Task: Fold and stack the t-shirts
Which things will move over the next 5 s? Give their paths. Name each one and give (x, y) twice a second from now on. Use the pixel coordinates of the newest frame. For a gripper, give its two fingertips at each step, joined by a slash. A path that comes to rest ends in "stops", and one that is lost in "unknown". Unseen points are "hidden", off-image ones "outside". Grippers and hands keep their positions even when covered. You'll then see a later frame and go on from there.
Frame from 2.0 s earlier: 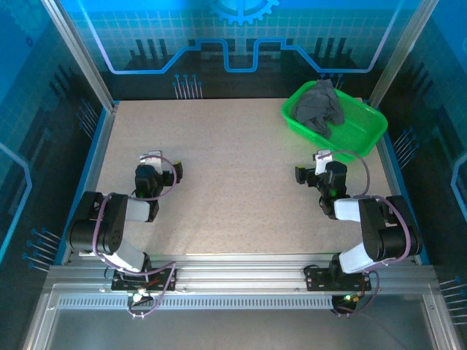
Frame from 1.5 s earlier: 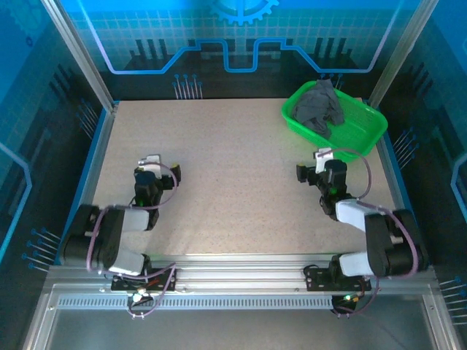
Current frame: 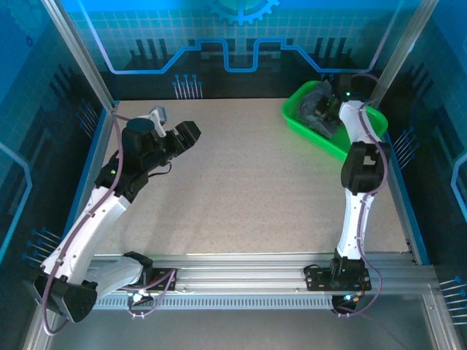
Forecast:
dark grey t-shirt: (320, 109) (274, 132) (227, 155) (199, 168) (199, 168) (199, 169) (199, 169) (195, 169) (191, 169) (189, 174) (187, 171)
green plastic basket: (335, 120) (335, 120) (335, 120) (335, 120) (335, 120) (335, 120) (335, 120) (335, 120) (337, 118) (345, 117) (346, 117)
robot's left gripper: (185, 137)/(198, 128) (187, 143)/(201, 133) (159, 149)/(176, 136) (164, 187)/(173, 177) (202, 176)/(214, 168) (200, 180)/(217, 174) (210, 183)/(214, 181) (184, 115)/(184, 114) (160, 114)/(160, 114) (156, 128)/(156, 127) (147, 116)/(147, 115)
robot's right gripper: (320, 114)/(321, 115) (324, 39)/(326, 39) (220, 155)/(239, 151) (238, 178)/(253, 177) (227, 185)/(239, 186) (231, 195)/(244, 199) (232, 202)/(233, 202) (267, 153)/(267, 153) (268, 154)/(278, 157) (305, 132)/(313, 137) (241, 164)/(256, 165)

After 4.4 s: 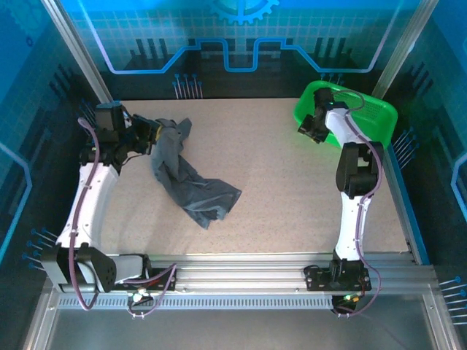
dark grey t-shirt: (190, 174) (187, 171) (186, 169) (192, 142) (200, 120) (208, 128) (206, 152) (201, 157) stops
robot's left gripper: (159, 128)/(159, 127) (148, 118)/(149, 117) (146, 113)/(146, 112) (140, 98)/(140, 97) (113, 63)/(113, 62) (100, 70)/(99, 69) (148, 124)/(148, 109) (127, 185)/(130, 172) (133, 188)/(136, 177) (138, 182)/(142, 171) (140, 180)/(144, 169)
robot's right gripper: (302, 134)/(310, 139) (260, 146)/(274, 150) (225, 203)/(236, 201) (254, 159)/(254, 159) (289, 100)/(289, 100) (324, 93)/(324, 93) (290, 117)/(300, 122) (274, 179)/(285, 182) (270, 192)/(280, 194) (277, 191)/(294, 193) (274, 194)/(278, 194)

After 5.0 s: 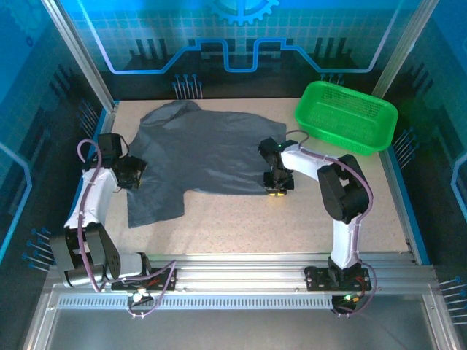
dark grey t-shirt: (201, 157) (212, 162) (221, 164) (218, 158) (215, 145) (209, 121) (211, 151) (205, 129) (204, 123) (215, 158) (215, 158)
robot's left gripper: (140, 180)/(144, 169) (138, 183)/(144, 171) (150, 200)/(158, 188) (160, 192)/(161, 191) (152, 131)/(152, 131) (84, 75)/(84, 75) (113, 70)/(113, 69) (81, 17)/(81, 17) (125, 141)/(124, 135) (152, 201)/(155, 187) (158, 207)/(161, 197)
robot's right gripper: (274, 194)/(278, 194) (306, 187)/(306, 187) (306, 182)/(306, 182) (304, 183)/(304, 183) (297, 123)/(297, 123) (338, 85)/(338, 85) (304, 78)/(304, 78) (306, 27)/(306, 27) (306, 129)/(306, 129) (290, 168)/(302, 173) (291, 171)/(297, 173)

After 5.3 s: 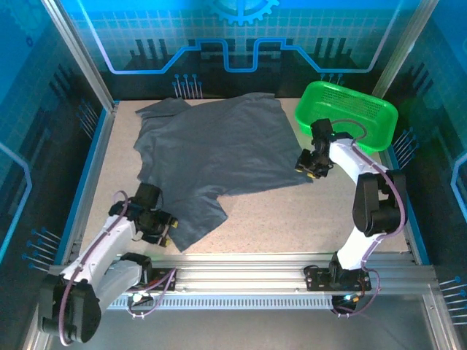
dark grey t-shirt: (215, 158) (214, 159) (214, 159) (213, 160) (212, 160) (211, 165) (211, 170) (214, 169) (216, 157) stops
robot's left gripper: (169, 239)/(174, 227) (182, 247)/(185, 241) (171, 239)/(171, 239) (168, 241)/(168, 240) (167, 238)/(167, 238) (163, 234)/(163, 234) (147, 243)/(147, 243) (156, 201)/(156, 200) (152, 166)/(152, 166) (147, 157)/(148, 157) (147, 156)/(147, 156)
robot's right gripper: (299, 170)/(308, 174) (301, 175)/(310, 180) (302, 176)/(311, 181) (303, 177)/(311, 180) (303, 181)/(313, 184) (303, 185)/(303, 185) (305, 206)/(305, 206) (302, 193)/(302, 193) (298, 170)/(298, 170) (295, 165)/(295, 165) (298, 165)/(298, 165)

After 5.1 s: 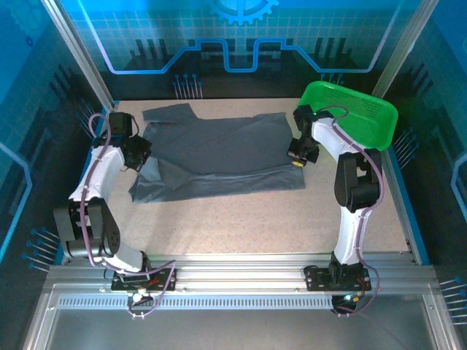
dark grey t-shirt: (216, 155) (216, 156) (216, 157) (216, 159) (216, 160) (218, 166) (220, 178) (221, 183) stops
robot's left gripper: (147, 156)/(147, 156) (134, 159)/(141, 148) (149, 198)/(151, 193) (143, 201)/(146, 195) (134, 201)/(140, 191) (146, 207)/(146, 207) (145, 226)/(145, 226) (154, 219)/(159, 207) (174, 224)/(176, 213) (178, 209)/(178, 209) (188, 187)/(188, 187)
robot's right gripper: (297, 164)/(297, 164) (292, 158)/(305, 163) (288, 177)/(298, 180) (290, 181)/(303, 183) (293, 188)/(307, 190) (298, 190)/(298, 190) (305, 217)/(306, 217) (285, 193)/(301, 196) (265, 185)/(279, 189) stops

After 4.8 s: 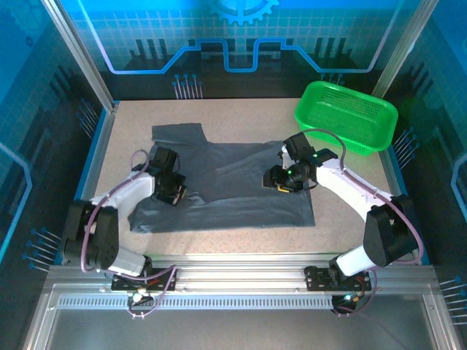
dark grey t-shirt: (221, 183) (221, 183) (221, 183) (221, 183) (221, 183) (220, 185) (215, 191) stops
robot's left gripper: (182, 194)/(183, 194) (195, 183)/(195, 182) (195, 180)/(195, 180) (197, 173)/(198, 172) (188, 178)/(196, 172) (167, 216)/(170, 211) (155, 221)/(158, 214) (143, 152)/(147, 143) (144, 133)/(149, 124) (158, 139)/(164, 132) (159, 138)/(159, 137)
robot's right gripper: (265, 185)/(278, 188) (267, 185)/(280, 188) (268, 185)/(280, 188) (271, 186)/(282, 190) (276, 192)/(287, 196) (280, 211)/(291, 213) (272, 216)/(284, 218) (264, 159)/(277, 162) (263, 154)/(275, 158) (267, 160)/(279, 164) (273, 158)/(283, 162)

